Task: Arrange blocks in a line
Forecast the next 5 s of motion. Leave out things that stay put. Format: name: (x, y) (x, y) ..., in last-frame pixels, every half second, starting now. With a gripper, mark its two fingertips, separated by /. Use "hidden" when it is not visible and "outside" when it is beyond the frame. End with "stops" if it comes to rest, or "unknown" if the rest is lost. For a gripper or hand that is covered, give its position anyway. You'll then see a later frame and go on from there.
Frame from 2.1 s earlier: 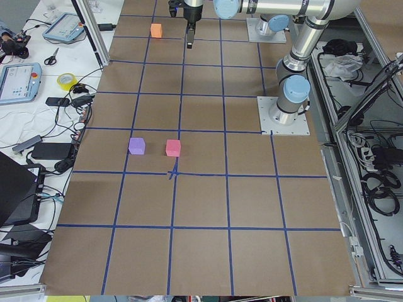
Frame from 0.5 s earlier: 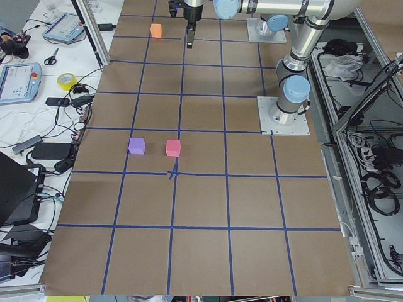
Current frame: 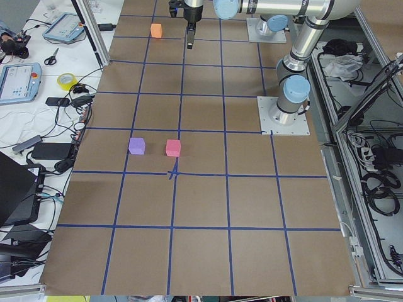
robot's right gripper: outside outside outside outside (170, 6)/outside (160, 17)/(159, 8) (155, 25)/(156, 17) (155, 32)/(156, 25) (156, 36)/(157, 29) (155, 34)/(156, 30) (151, 36)/(152, 31)

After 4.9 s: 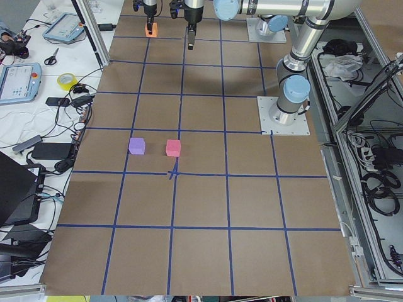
orange block: (151, 30) (152, 41) (153, 52) (154, 58) (155, 61) (157, 63) stops
robot's left gripper: (190, 50)/(191, 38) (190, 50)/(191, 38) (190, 50)/(191, 38) (190, 50)/(191, 38) (190, 50)/(191, 38) (190, 50)/(191, 38) (190, 50)/(191, 38) (186, 50)/(187, 37) (175, 49)/(176, 36) (165, 55)/(165, 41) (160, 60)/(161, 48)
robot's right gripper: (151, 35)/(152, 30) (152, 48)/(154, 42) (152, 59)/(154, 54) (155, 66)/(156, 60) (156, 68)/(158, 62) (156, 68)/(158, 59) (155, 56)/(158, 47) (158, 31)/(159, 22) (178, 8)/outside outside outside

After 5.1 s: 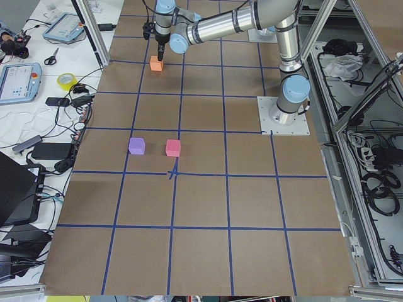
orange block: (157, 64) (157, 64) (157, 64) (156, 64) (155, 65) (154, 66) (150, 75) (143, 93) (145, 113) (147, 132) (151, 137)
robot's left gripper: (160, 61)/(161, 48) (157, 65)/(158, 53) (158, 70)/(158, 59) (154, 67)/(154, 55) (155, 69)/(155, 57) (157, 73)/(157, 62) (150, 76)/(151, 69) (144, 100)/(144, 92) (146, 127)/(145, 118) (150, 139)/(150, 130) (156, 147)/(155, 138)

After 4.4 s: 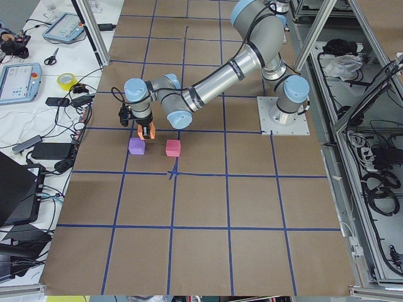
orange block: (147, 130) (150, 136) (153, 142) (156, 147) stops
robot's left gripper: (149, 137)/(148, 128) (155, 145)/(154, 136) (157, 151)/(157, 142) (158, 153)/(158, 144) (159, 154)/(159, 145) (160, 156)/(160, 142) (159, 148)/(160, 132) (167, 102)/(170, 87) (182, 54)/(184, 43) (195, 40)/(197, 28) (191, 44)/(191, 32)

